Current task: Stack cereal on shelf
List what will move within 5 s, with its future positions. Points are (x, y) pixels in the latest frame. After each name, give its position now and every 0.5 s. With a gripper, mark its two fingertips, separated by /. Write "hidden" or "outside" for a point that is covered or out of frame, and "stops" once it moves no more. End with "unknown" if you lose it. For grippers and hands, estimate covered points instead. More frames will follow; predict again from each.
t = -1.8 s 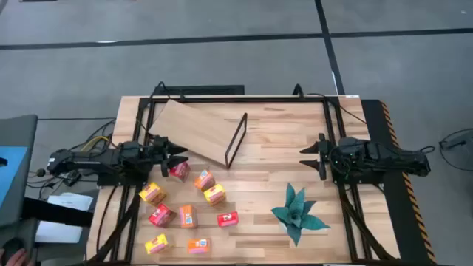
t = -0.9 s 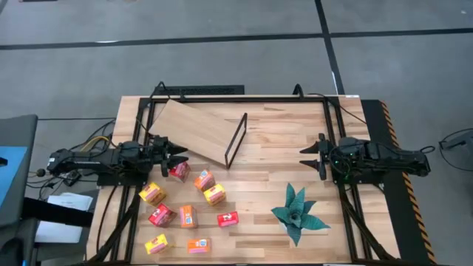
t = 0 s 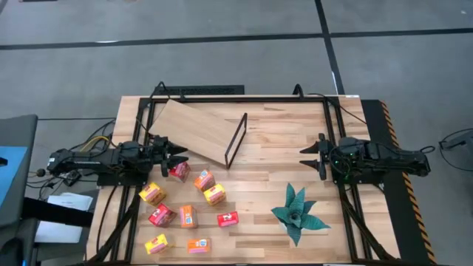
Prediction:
robot's left gripper: (188, 150)/(188, 159) (188, 149)/(188, 157) (188, 150)/(188, 156) (186, 142)/(185, 147) (168, 124)/(161, 129) (172, 117)/(168, 123) (172, 138)/(177, 145) (165, 153)/(175, 161) (169, 154)/(180, 163) (165, 154)/(180, 165) (169, 164)/(183, 174)
robot's right gripper: (300, 162)/(300, 152) (300, 162)/(300, 152) (300, 155)/(302, 145) (299, 153)/(302, 144) (299, 152)/(302, 143) (305, 137)/(303, 132) (315, 140)/(309, 135) (305, 147)/(301, 143) (301, 147)/(299, 142) stops

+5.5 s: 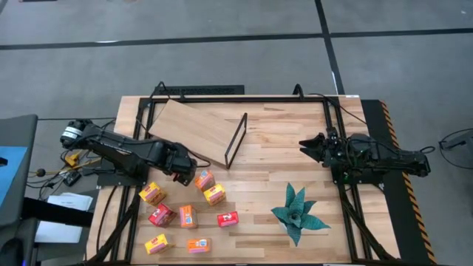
red cereal box: (180, 169) (180, 169) (180, 169) hidden hidden hidden (202, 112) (205, 113) (219, 122) (224, 124) (226, 125)
robot's left gripper: (172, 164)/(185, 174) (172, 165)/(182, 172) (174, 167)/(184, 174) (176, 169)/(182, 173) (177, 164)/(182, 169) (186, 131)/(189, 138) (197, 108)/(199, 115) (201, 107)/(201, 114) (217, 115)/(214, 122) (222, 117)/(218, 123) (224, 118)/(221, 124)

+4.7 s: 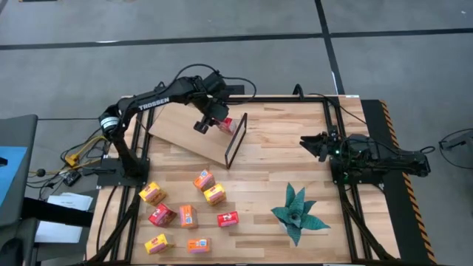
robot's left gripper: (224, 117)/(220, 124) (224, 118)/(220, 124) (223, 117)/(219, 124) (220, 118)/(216, 123) (221, 116)/(217, 122) (221, 115)/(217, 124) (222, 111)/(216, 123) (214, 101)/(212, 116) (182, 125)/(187, 140) (158, 168)/(167, 180) (145, 182)/(155, 194)

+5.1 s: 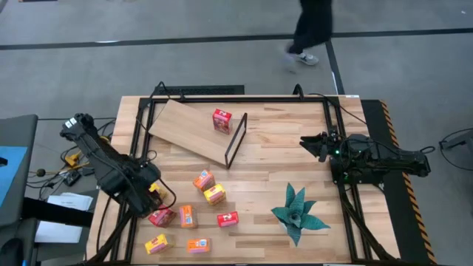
yellow cereal box: (153, 194) (154, 194) (154, 194) (154, 194) (154, 194) (159, 194) (178, 165) (189, 128) (195, 115) stops
robot's left gripper: (145, 182)/(154, 194) (143, 184)/(153, 196) (146, 187)/(156, 199) (146, 187)/(153, 196) (147, 189)/(153, 196) (149, 191)/(154, 196) (169, 162)/(174, 168) (180, 117)/(183, 125) (190, 104)/(188, 112) (193, 106)/(190, 112) (196, 105)/(192, 112)

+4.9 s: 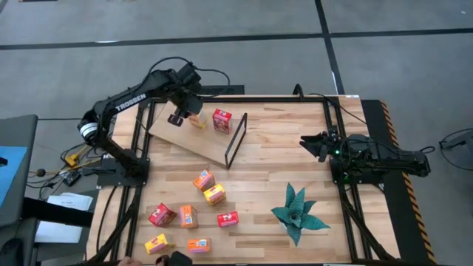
robot's left gripper: (195, 107)/(191, 113) (197, 104)/(194, 110) (198, 103)/(195, 109) (197, 104)/(195, 110) (200, 102)/(196, 112) (203, 96)/(199, 109) (200, 92)/(198, 107) (193, 134)/(192, 149) (180, 172)/(183, 187) (176, 190)/(181, 207) (182, 209)/(189, 225)

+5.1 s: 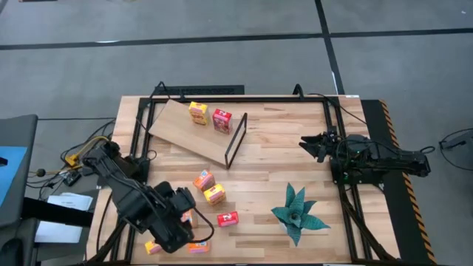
robot's left gripper: (182, 208)/(189, 224) (181, 169)/(190, 182) (194, 164)/(203, 177) (198, 160)/(209, 174) (199, 168)/(210, 181) (198, 173)/(208, 186) (198, 174)/(206, 184) (200, 175)/(205, 183) (199, 170)/(203, 178) (192, 155)/(196, 162) (174, 130)/(179, 137)

